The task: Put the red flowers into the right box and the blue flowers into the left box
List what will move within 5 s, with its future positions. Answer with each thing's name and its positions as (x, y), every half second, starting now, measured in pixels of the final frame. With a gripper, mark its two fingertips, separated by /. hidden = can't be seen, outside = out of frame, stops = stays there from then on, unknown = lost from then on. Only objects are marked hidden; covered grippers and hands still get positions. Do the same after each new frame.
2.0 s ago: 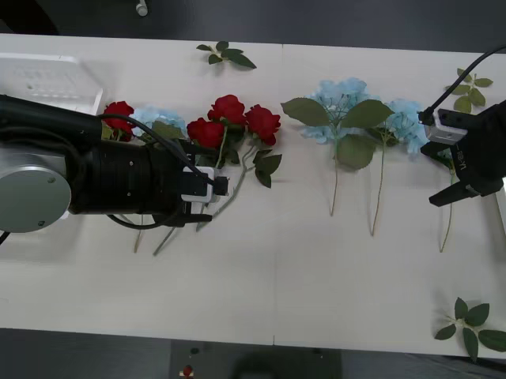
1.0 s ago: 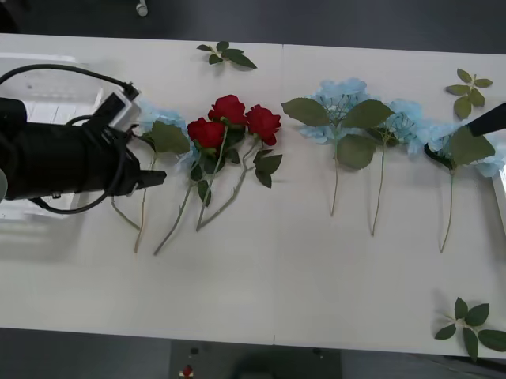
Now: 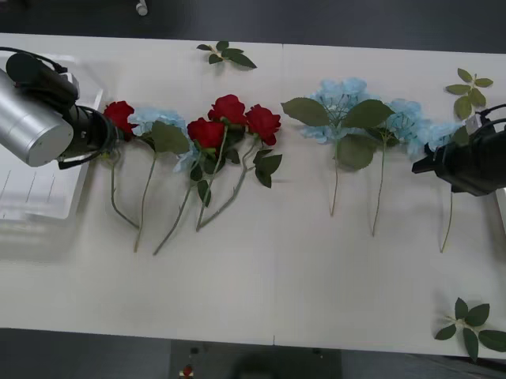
red rose: (118, 148) (118, 148) (119, 148) (119, 148) (119, 148) (119, 148) (120, 148) (116, 135) (106, 103) (120, 79) (169, 69)
blue hydrangea: (160, 150) (160, 150) (160, 150) (160, 150) (160, 150) (160, 150) (160, 150) (158, 148) (154, 144) (151, 149) (149, 166)
left gripper: (121, 138)/(94, 142) (129, 140)/(100, 145) (137, 141)/(105, 149) (140, 146)/(107, 154) (138, 154)/(106, 159) (134, 160)/(107, 164) (125, 163)/(113, 164) (116, 154)/(112, 153) (106, 126)/(102, 122) (120, 103)/(117, 97) (172, 88)/(169, 81)
right gripper: (413, 169)/(426, 148) (411, 175)/(432, 159) (410, 181)/(438, 171) (426, 170)/(453, 161) (453, 147)/(475, 137) (468, 131)/(483, 116) (438, 144)/(441, 102) (400, 161)/(401, 106) (357, 176)/(369, 125) (322, 183)/(344, 137) (302, 175)/(329, 139)

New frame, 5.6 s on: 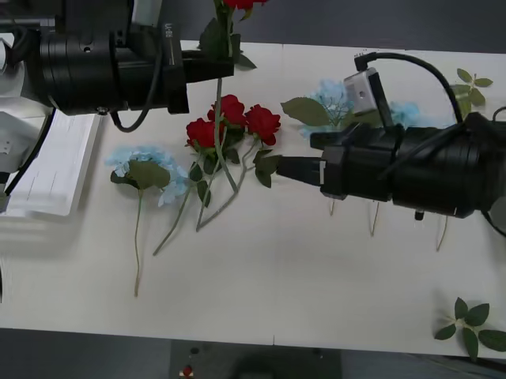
red rose: (228, 57) (278, 59) (290, 61) (306, 59) (347, 53) (391, 50) (449, 59) (498, 71) hidden hidden hidden
left gripper: (233, 69)/(231, 62) (282, 76)/(279, 69) (297, 82)/(293, 75) (283, 83)/(277, 70) (250, 83)/(239, 56) (205, 98)/(189, 63) (133, 161)/(112, 141) (129, 180)/(111, 174) (117, 188)/(102, 182) (134, 197)/(120, 186) (152, 206)/(131, 194)
right gripper: (277, 166)/(310, 141) (243, 165)/(278, 149) (252, 148)/(275, 142) (280, 142)/(286, 140) (329, 135)/(334, 131) (386, 131)/(389, 126) (457, 135)/(460, 130) outside outside outside outside

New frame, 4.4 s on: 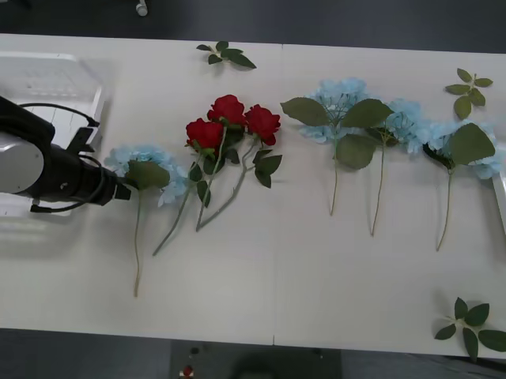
blue hydrangea: (147, 186) (147, 186) (149, 189) (149, 189) (145, 187) (132, 162) (64, 100) (21, 57) (2, 58) hidden (23, 104)
left gripper: (130, 194)/(118, 185) (147, 206)/(130, 193) (172, 207)/(134, 197) (156, 201)/(128, 197) (138, 197)/(134, 196) (126, 172)/(122, 170) (52, 112)/(47, 109) outside outside outside outside
right gripper: outside outside outside outside outside (493, 118)/(504, 111) (492, 90)/(504, 84) (479, 107)/(494, 84) (473, 116)/(488, 85) (478, 116)/(492, 87) (465, 110)/(477, 84)

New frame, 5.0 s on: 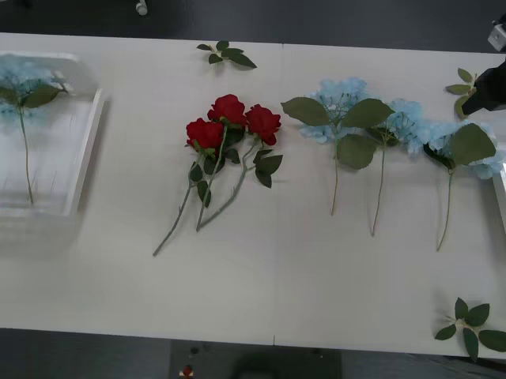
left gripper: outside outside (49, 94)/(36, 87) (135, 143)/(116, 122) (190, 149)/(174, 141) (202, 169)/(182, 159) (210, 177)/(185, 166) (211, 177)/(186, 167) (198, 164)/(177, 158) (193, 162)/(173, 155) (196, 173)/(177, 163)
right gripper: (463, 110)/(476, 84) (458, 121)/(475, 96) (438, 127)/(460, 107) (414, 121)/(445, 105) (422, 145)/(451, 132) (451, 173)/(473, 164) (472, 192)/(488, 182) (450, 196)/(470, 187) (441, 186)/(463, 180) (440, 196)/(464, 190) (431, 200)/(459, 195)

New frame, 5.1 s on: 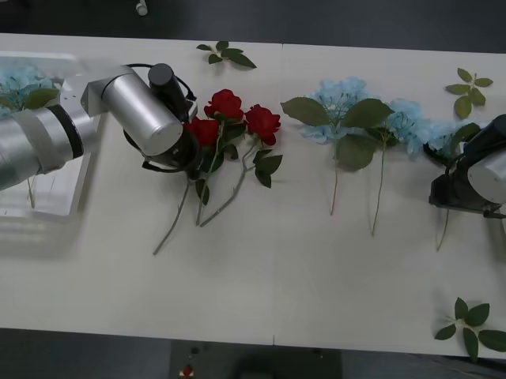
red rose: (195, 163) (195, 163) (189, 162) (168, 151) (128, 86) (153, 65) (199, 71) (247, 73) (294, 75) (312, 76) (314, 76)
left gripper: (196, 174)/(177, 164) (199, 173)/(179, 167) (187, 167)/(182, 165) (166, 156)/(161, 154) (131, 95)/(126, 91) (165, 74)/(162, 69) (216, 79)/(213, 73) (263, 79)/(260, 73) (310, 80)/(307, 74) (330, 81)/(325, 73) (333, 80)/(322, 70)
right gripper: (430, 201)/(458, 196) (430, 197)/(456, 195) (442, 195)/(448, 194) (440, 192)/(447, 191) (437, 181)/(460, 172) (438, 147)/(459, 156) (403, 136)/(424, 153) (357, 152)/(378, 155) (311, 167)/(332, 156) (297, 170)/(310, 159) (303, 165)/(306, 161)

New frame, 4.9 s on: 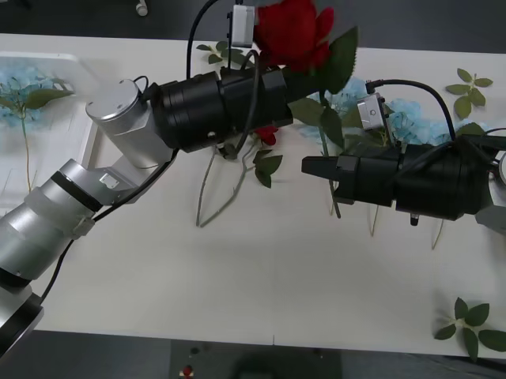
red rose: (311, 77) (343, 68) (451, 50) (503, 46) hidden hidden hidden hidden hidden hidden hidden
left gripper: (330, 81)/(323, 72) (334, 79)/(314, 66) (291, 87)/(270, 71) (210, 123)/(190, 107) (202, 136)/(185, 131) (213, 136)/(194, 131) (224, 137)/(202, 131) (230, 148)/(206, 141) (224, 153)/(206, 148) (217, 150)/(212, 147) (214, 147)/(209, 145)
right gripper: (302, 166)/(306, 162) (328, 159)/(332, 155) (425, 137)/(428, 133) outside outside outside outside outside outside outside outside

